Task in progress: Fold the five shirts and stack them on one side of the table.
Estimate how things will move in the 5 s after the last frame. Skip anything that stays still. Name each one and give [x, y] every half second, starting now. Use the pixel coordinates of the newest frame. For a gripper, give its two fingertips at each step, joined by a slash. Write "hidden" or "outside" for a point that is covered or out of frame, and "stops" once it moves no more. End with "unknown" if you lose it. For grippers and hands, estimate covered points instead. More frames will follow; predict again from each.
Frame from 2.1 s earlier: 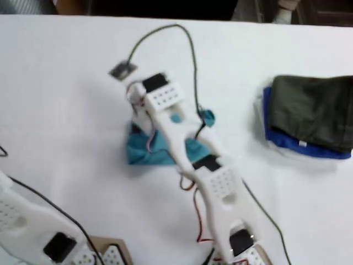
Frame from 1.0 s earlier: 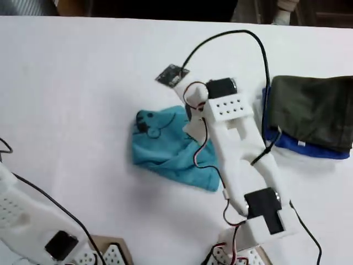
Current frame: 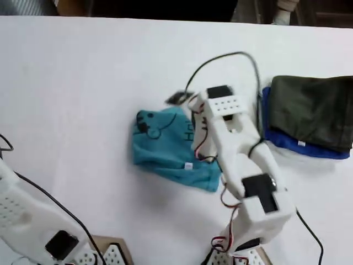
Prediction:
teal printed shirt: [177, 146] [177, 146] [178, 146] [178, 136] [178, 136] [178, 136] [177, 138] [176, 140] [192, 131] [256, 109] [291, 96]
right gripper: [204, 160]/[219, 150] [203, 142]/[215, 136] [203, 125]/[210, 121] [199, 104]/[205, 101] [196, 109]/[216, 100] [198, 127]/[219, 118] [199, 140]/[216, 133] [198, 141]/[206, 137] [212, 119]/[218, 116] [263, 94]/[270, 90] [306, 83]/[312, 79]

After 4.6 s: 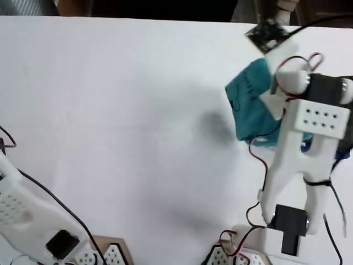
teal printed shirt: [271, 104] [295, 94] [308, 98] [312, 105] [312, 105] [311, 107] stops
red shirt: hidden hidden hidden hidden hidden hidden hidden hidden [46, 126] [99, 123] [133, 122]
left gripper: outside outside outside outside outside outside outside outside [57, 103]/[52, 100] [95, 101]/[91, 98] [108, 110]/[99, 104]
right gripper: [275, 89]/[282, 85] [313, 81]/[320, 78] [335, 89]/[341, 87] [339, 98]/[349, 96] [335, 91]/[352, 90] [302, 113]/[319, 113] [308, 98]/[324, 97] [286, 117]/[299, 114] [257, 149]/[266, 146] [239, 171]/[246, 168] [228, 168]/[238, 163]

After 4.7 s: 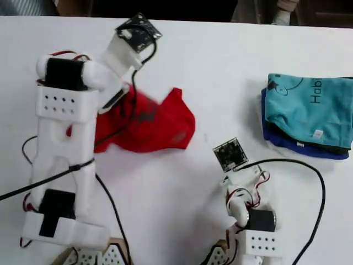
red shirt: [133, 121] [133, 123] [133, 126] [133, 126] [136, 123] [146, 112] [151, 115] [161, 116] [173, 115] [183, 115] [177, 115]
left gripper: [120, 99]/[116, 96] [100, 117]/[87, 110] [80, 135]/[58, 124] [38, 152]/[15, 145] [7, 172]/[0, 168] [30, 170]/[12, 160] [89, 155]/[65, 143] [122, 155]/[99, 140] [138, 166]/[119, 147] [149, 169]/[136, 152] [131, 152]/[125, 145]
right gripper: [236, 174]/[243, 171] [224, 163]/[235, 157] [212, 151]/[227, 143] [157, 149]/[170, 137] [133, 149]/[139, 143] [165, 104]/[171, 100] [174, 93]/[180, 89] [190, 88]/[196, 84] [212, 85]/[218, 82] [229, 84]/[235, 81] [221, 87]/[227, 84]

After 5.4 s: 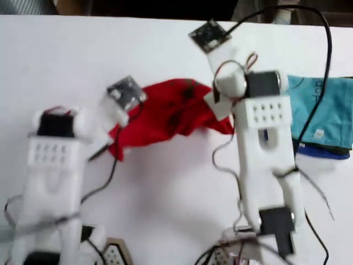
red shirt: [170, 115] [157, 137] [164, 137] [166, 136] [167, 136] [167, 135] [161, 134] [155, 133] [162, 129] [164, 128] [164, 126]
left gripper: [112, 143]/[109, 139] [67, 141]/[64, 136] [94, 155]/[88, 148] [93, 153]/[87, 147] [92, 153]/[87, 147] [91, 152]/[86, 146] [86, 146]/[76, 139] [85, 143]/[67, 132] [113, 165]/[93, 149] [118, 176]/[102, 163] [107, 148]/[100, 141]
right gripper: [213, 92]/[220, 88] [208, 110]/[214, 106] [196, 112]/[212, 104] [184, 164]/[199, 150] [177, 185]/[189, 172] [169, 175]/[177, 168] [177, 146]/[183, 141] [197, 110]/[203, 106] [221, 94]/[226, 89] [224, 90]/[230, 85] [223, 89]/[229, 84]

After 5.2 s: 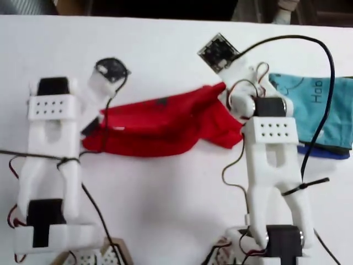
red shirt: [164, 125] [164, 125] [165, 126] [165, 127] [165, 127] [165, 127] [165, 126] [169, 125] [175, 152] [186, 165] [197, 178]
left gripper: [100, 129]/[96, 124] [98, 145]/[84, 133] [102, 161]/[87, 147] [106, 178]/[89, 162] [106, 177]/[92, 164] [103, 168]/[95, 160] [96, 146]/[92, 141] [87, 122]/[83, 118] [27, 144]/[20, 136] [28, 146]/[21, 139] [28, 149]/[21, 142]
right gripper: [223, 88]/[229, 84] [223, 88]/[229, 84] [223, 88]/[229, 84] [223, 88]/[229, 84] [223, 88]/[229, 84] [223, 88]/[229, 84] [225, 85]/[231, 81] [236, 76]/[244, 70] [291, 127]/[304, 121] [308, 145]/[323, 138] [324, 162]/[343, 155]

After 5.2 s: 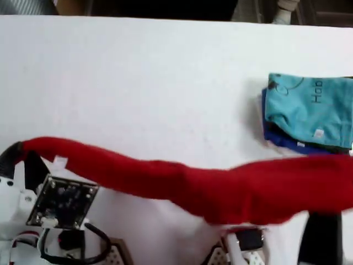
red shirt: [201, 184] [174, 159] [160, 140] [164, 130] [165, 129] [172, 121] [171, 141] [165, 150] [153, 135] [158, 124] [162, 127]
left gripper: [29, 150]/[21, 143] [34, 116]/[27, 110] [49, 86]/[44, 81] [82, 64]/[77, 60] [90, 65]/[86, 61] [80, 65]/[76, 61] [37, 113]/[32, 108] [16, 134]/[10, 129] [38, 98]/[34, 94] [68, 76]/[63, 72] [78, 79]/[74, 75]
right gripper: [331, 169]/[350, 162] [270, 92]/[282, 83] [232, 42]/[239, 34] [228, 34]/[235, 28] [231, 36]/[238, 31] [240, 32]/[248, 26] [275, 76]/[286, 69] [283, 90]/[295, 82] [243, 38]/[253, 30] [215, 38]/[222, 32] [221, 56]/[227, 51]

